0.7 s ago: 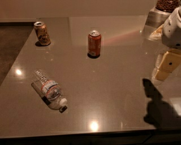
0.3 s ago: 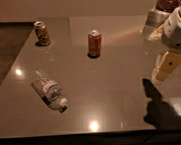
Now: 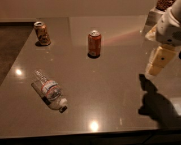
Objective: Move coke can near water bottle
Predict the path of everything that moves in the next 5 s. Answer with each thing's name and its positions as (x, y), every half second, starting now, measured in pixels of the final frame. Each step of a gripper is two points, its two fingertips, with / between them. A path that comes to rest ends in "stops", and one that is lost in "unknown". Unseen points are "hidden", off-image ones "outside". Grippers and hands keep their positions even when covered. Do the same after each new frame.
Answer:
red coke can: (94, 43) (94, 43) (94, 43) (94, 43) (94, 43) (93, 43) (92, 43) (89, 44) (85, 44) (82, 45) (81, 46)
robot gripper: (149, 77)/(146, 37) (134, 68)/(139, 36) (118, 60)/(125, 36) (101, 52)/(109, 36) (92, 47)/(100, 35) (88, 44)/(95, 34) (85, 41)/(89, 33) (81, 42)/(86, 32) (77, 43)/(82, 32) (75, 45)/(80, 33) (74, 45)/(79, 34)

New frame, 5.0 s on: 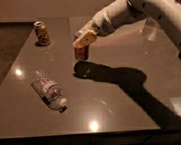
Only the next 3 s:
red coke can: (81, 46) (75, 50) (71, 56) (69, 61) (68, 66) (66, 68) (64, 71)
robot gripper: (74, 45)/(79, 34) (68, 50)/(73, 37) (65, 56)/(69, 42) (63, 62)/(67, 47) (62, 67)/(65, 52) (60, 71)/(62, 55) (57, 75)/(60, 57)

